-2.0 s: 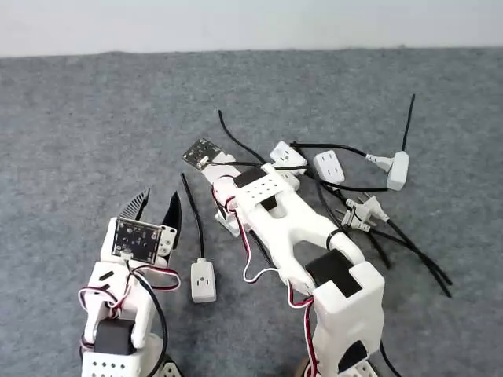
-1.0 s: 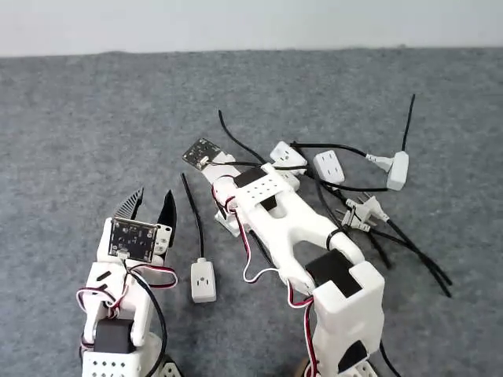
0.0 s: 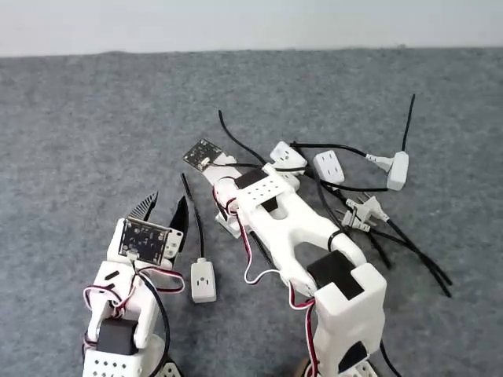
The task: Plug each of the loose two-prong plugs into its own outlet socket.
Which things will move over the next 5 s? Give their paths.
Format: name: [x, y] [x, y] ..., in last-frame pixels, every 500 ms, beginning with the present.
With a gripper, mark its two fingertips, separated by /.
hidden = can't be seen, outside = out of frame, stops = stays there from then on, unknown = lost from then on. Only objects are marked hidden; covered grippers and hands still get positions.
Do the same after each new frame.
white two-prong plug with black cord: [256, 240] [256, 240] [256, 240] [244, 232] hidden hidden [235, 248] [230, 237] [224, 227] [232, 229] [240, 248]
left gripper: [158, 191]/[185, 196] [160, 191]/[186, 196] [146, 188]/[174, 191] [156, 193]/[184, 198] [161, 195]/[188, 201] [171, 200]/[197, 208] [173, 201]/[199, 209] [181, 206]/[207, 215] [189, 211]/[215, 221] [154, 194]/[182, 198] [155, 193]/[183, 198]
right gripper: [236, 221]/[248, 211] [237, 221]/[247, 212] [233, 221]/[244, 213] [220, 221]/[230, 212] [208, 243]/[218, 233] [209, 245]/[219, 235] [213, 237]/[223, 227] [206, 227]/[216, 216] [199, 217]/[209, 206] [207, 219]/[217, 208] [215, 240]/[226, 229]

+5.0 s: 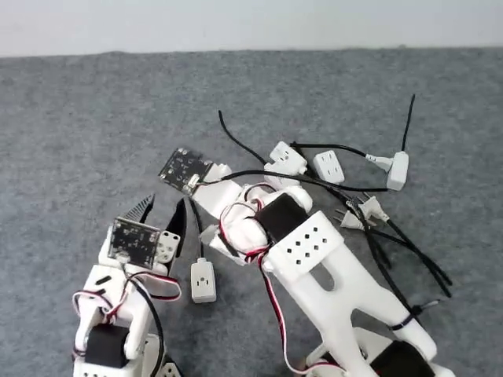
white two-prong plug with black cord: [240, 248] hidden hidden hidden [285, 265] [278, 262] [271, 259] [257, 247] [243, 247] [237, 259] [239, 261]
right gripper: [215, 240]/[226, 229] [234, 246]/[244, 235] [247, 252]/[256, 242] [249, 256]/[259, 245] [249, 257]/[259, 246] [243, 255]/[252, 245] [238, 253]/[247, 242] [229, 237]/[239, 226] [218, 233]/[228, 222] [211, 246]/[221, 235] [212, 247]/[223, 237]

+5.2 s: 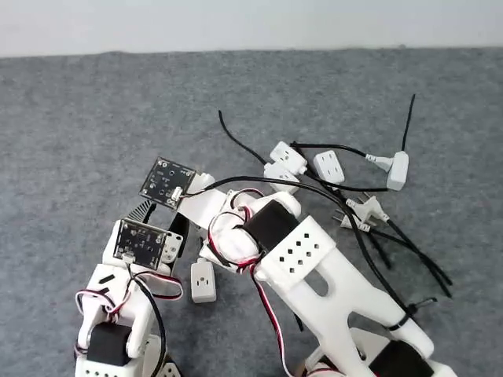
white two-prong plug with black cord: [240, 262] [239, 258] [241, 259] [248, 265] [281, 298] [281, 306] [281, 306] [281, 306] [281, 306] hidden hidden
left gripper: [158, 196]/[186, 201] [158, 196]/[186, 201] [162, 197]/[189, 203] [171, 200]/[197, 208] [189, 210]/[214, 221] [135, 199]/[163, 196] [107, 189]/[134, 185] stops
right gripper: [213, 248]/[223, 237] [212, 243]/[223, 232] [213, 242]/[225, 229] [218, 246]/[230, 232] [208, 246]/[225, 225] [226, 256]/[243, 235] [243, 305]/[258, 282] [248, 323]/[257, 300] [250, 322]/[256, 304] [250, 313]/[256, 301] [253, 294]/[260, 283]

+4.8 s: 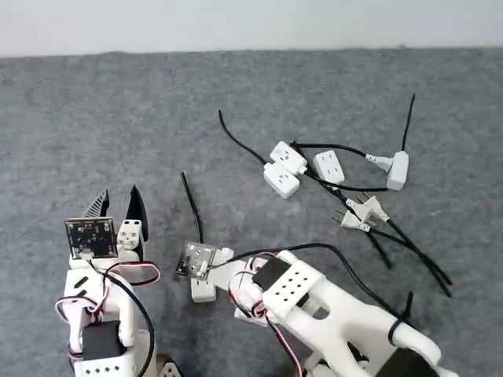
white two-prong plug with black cord: hidden hidden hidden [296, 277] [296, 277] hidden hidden hidden [255, 241] hidden hidden
left gripper: [107, 188]/[134, 185] [107, 188]/[134, 185] [112, 188]/[140, 185] [115, 188]/[142, 185] [118, 188]/[145, 185] [139, 191]/[166, 190] [159, 195]/[186, 197] [178, 200]/[204, 208] [189, 203]/[215, 214] [190, 207]/[215, 218] [196, 207]/[220, 220]
right gripper: [250, 304]/[256, 292] [257, 280]/[266, 269] [255, 274]/[264, 263] [256, 268]/[264, 257] [255, 262]/[264, 252] [246, 245]/[255, 234] [239, 234]/[247, 223] [232, 233]/[241, 222] [223, 236]/[231, 225] [211, 230]/[219, 218] [218, 222]/[226, 210]

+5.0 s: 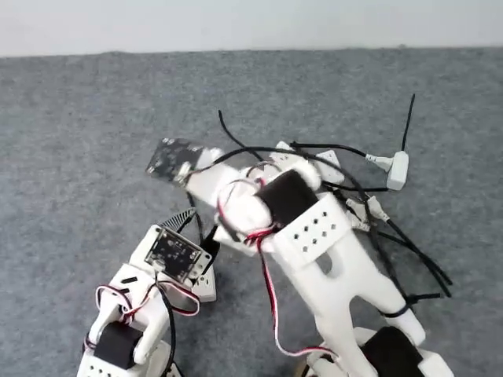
white two-prong plug with black cord: hidden hidden [238, 249] [231, 250] [223, 252] [218, 253] [217, 250] [211, 246] [211, 245] [216, 246] [225, 249]
left gripper: [196, 207]/[220, 220] [152, 201]/[180, 202] [78, 188]/[107, 180] [48, 201]/[77, 190] [18, 213]/[48, 199] [0, 221]/[30, 205] stops
right gripper: [218, 222]/[226, 210] [233, 218]/[242, 207] [210, 252]/[217, 240] [205, 260]/[210, 249] [199, 269]/[202, 257] [197, 276]/[199, 264] [197, 273]/[198, 262] [193, 270]/[194, 258] [193, 270]/[195, 258] [200, 273]/[200, 261] [200, 274]/[201, 262]

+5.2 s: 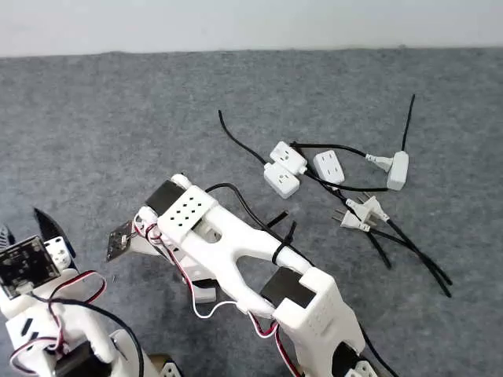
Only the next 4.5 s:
white two-prong plug with black cord: [229, 250] [234, 220] hidden hidden hidden hidden hidden [233, 207] [232, 212] [231, 214]
left gripper: [4, 223]/[34, 207] [82, 204]/[117, 200] [131, 206]/[168, 209] [152, 207]/[189, 214] [152, 208]/[187, 215] [146, 207]/[181, 211] [164, 211]/[196, 220] [182, 215]/[212, 228] [159, 210]/[189, 218] [135, 206]/[163, 208]
right gripper: [200, 274]/[201, 262] [192, 239]/[193, 226] [193, 230]/[194, 218] [193, 229]/[194, 217] [193, 229]/[194, 217] [198, 233]/[199, 221] [200, 234]/[201, 221] [202, 235]/[203, 222] [198, 239]/[199, 226] [196, 240]/[197, 228]

